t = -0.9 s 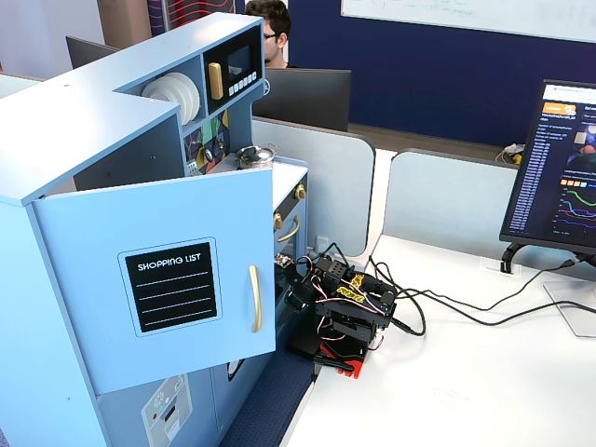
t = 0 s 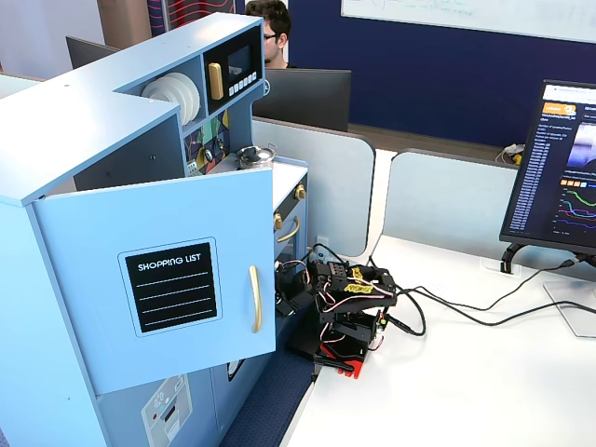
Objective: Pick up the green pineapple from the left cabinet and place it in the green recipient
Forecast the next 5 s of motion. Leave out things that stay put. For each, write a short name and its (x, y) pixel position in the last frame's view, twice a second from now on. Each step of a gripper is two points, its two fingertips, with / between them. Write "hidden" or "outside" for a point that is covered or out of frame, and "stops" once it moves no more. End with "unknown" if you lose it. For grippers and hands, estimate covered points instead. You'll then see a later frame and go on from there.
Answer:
black robot gripper: (235, 315)/(235, 308) (225, 298)/(225, 291) (208, 292)/(208, 280) (189, 293)/(189, 276) (172, 294)/(172, 275) (160, 293)/(161, 275) (156, 291)/(157, 277) (172, 281)/(174, 269) (201, 264)/(204, 252) (205, 226)/(210, 215) (202, 183)/(210, 174)

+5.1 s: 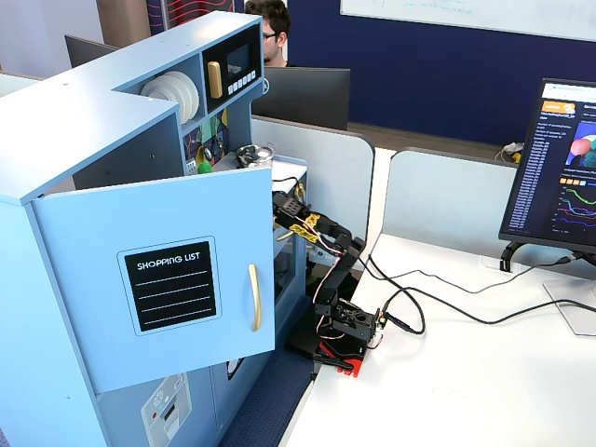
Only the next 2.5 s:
black robot gripper: (201, 174)/(210, 166) (196, 188)/(207, 174) (209, 197)/(219, 183) (225, 238)/(232, 227) (242, 278)/(246, 271) (252, 303)/(254, 298)

